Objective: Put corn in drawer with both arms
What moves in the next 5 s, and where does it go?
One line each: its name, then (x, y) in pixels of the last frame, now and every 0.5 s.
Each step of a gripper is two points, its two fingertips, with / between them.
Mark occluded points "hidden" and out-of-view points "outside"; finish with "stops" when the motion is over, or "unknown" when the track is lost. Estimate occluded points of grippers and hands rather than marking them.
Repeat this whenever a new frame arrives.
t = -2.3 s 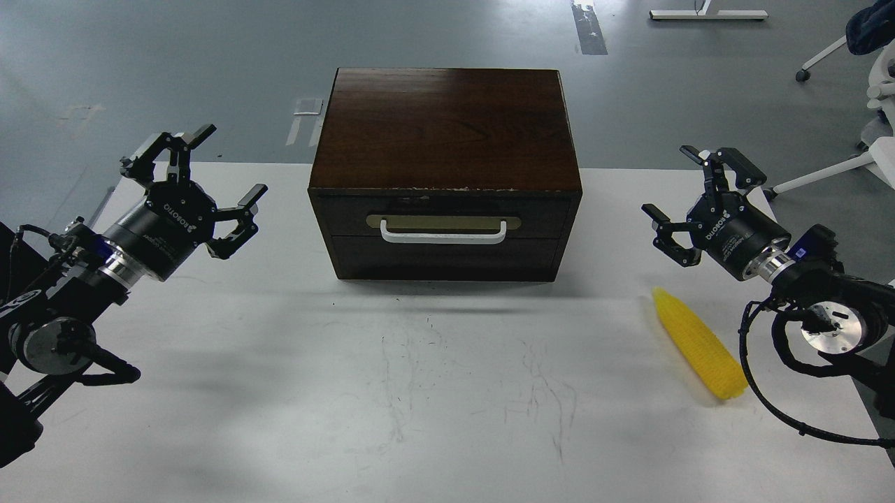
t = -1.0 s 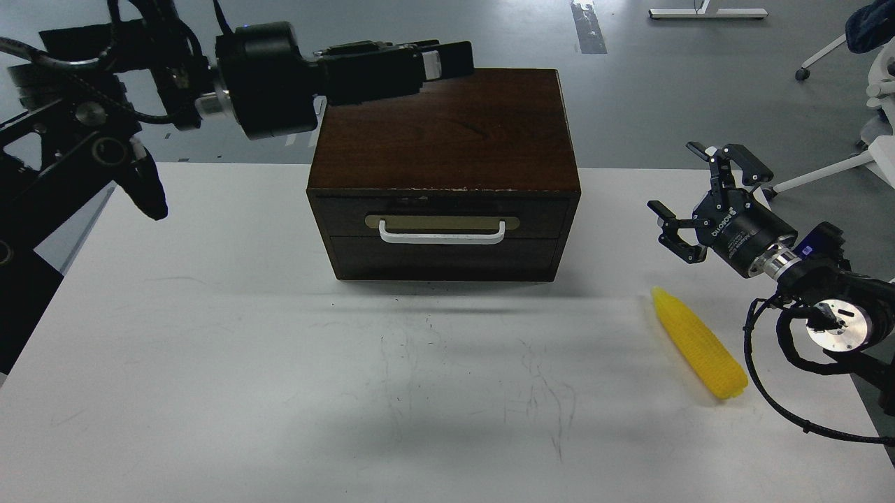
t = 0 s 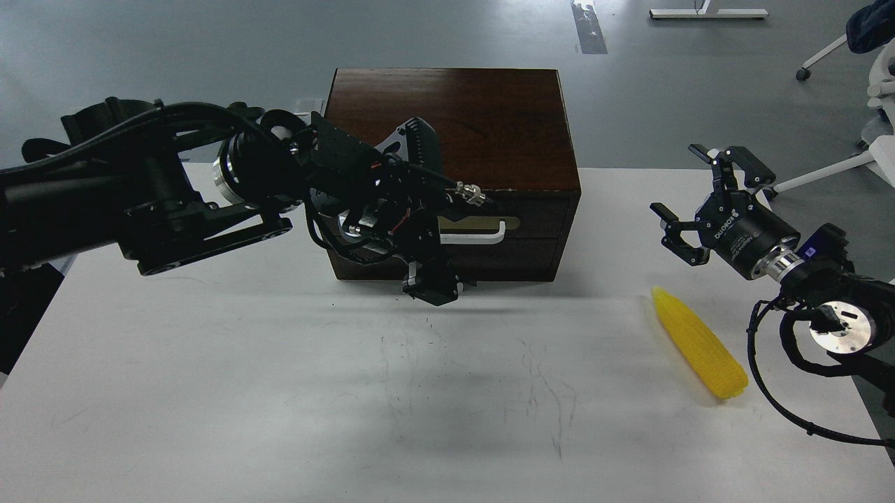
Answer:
dark wooden drawer with white handle: (443, 211) (443, 211) (443, 211) (443, 211) (443, 215) (443, 231) (443, 244) stops
robot's left gripper: (469, 282)/(460, 218) (467, 285)/(460, 223) (469, 284)/(460, 223) (451, 289)/(443, 230) (455, 313)/(451, 253) (472, 350)/(474, 284) (459, 360)/(463, 293) (470, 344)/(474, 274) (535, 206)/(501, 171) (311, 4)/(337, 78) (225, 70)/(268, 130)
robot's right gripper: (697, 149)/(659, 203) (696, 154)/(660, 207) (700, 157)/(663, 210) (701, 157)/(664, 210) (706, 157)/(669, 210) (706, 162)/(670, 214) (707, 164)/(670, 217) (706, 165)/(670, 217) (713, 167)/(677, 220) (705, 172)/(674, 225) (702, 209)/(718, 246)

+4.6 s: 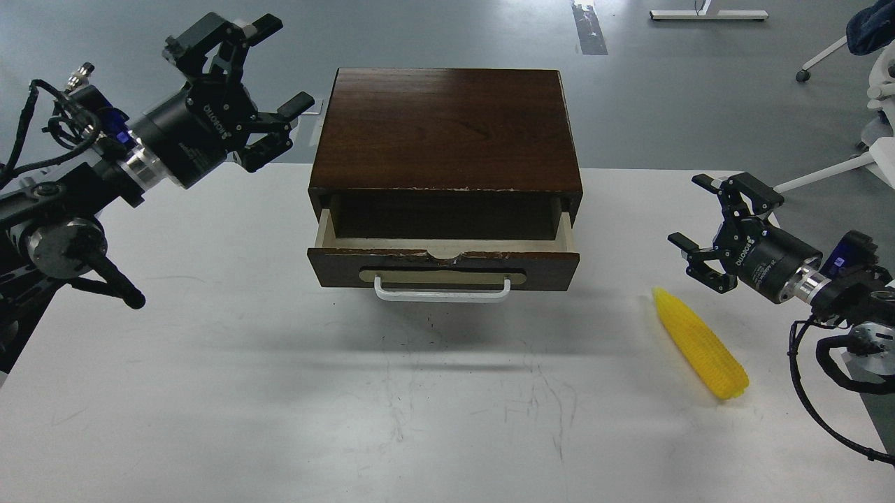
yellow corn cob: (701, 345) (701, 345) (701, 345) (701, 345) (698, 250) (587, 133) (435, 156) (421, 201) (427, 235) (434, 225) (436, 221)
robot's left gripper: (257, 21)/(293, 90) (230, 72)/(272, 132) (234, 72)/(276, 132) (235, 72)/(278, 132) (238, 72)/(281, 132) (232, 62)/(277, 124) (222, 57)/(268, 119) (215, 53)/(262, 116) stops
robot's right gripper: (698, 182)/(678, 236) (703, 252)/(737, 270) (706, 328)/(748, 326) (699, 354)/(719, 352) (706, 302)/(711, 301) (598, 123)/(603, 118) (459, 174)/(461, 166) (446, 217)/(446, 201) (458, 237)/(460, 193) (446, 222)/(453, 165) (461, 52)/(505, 53)

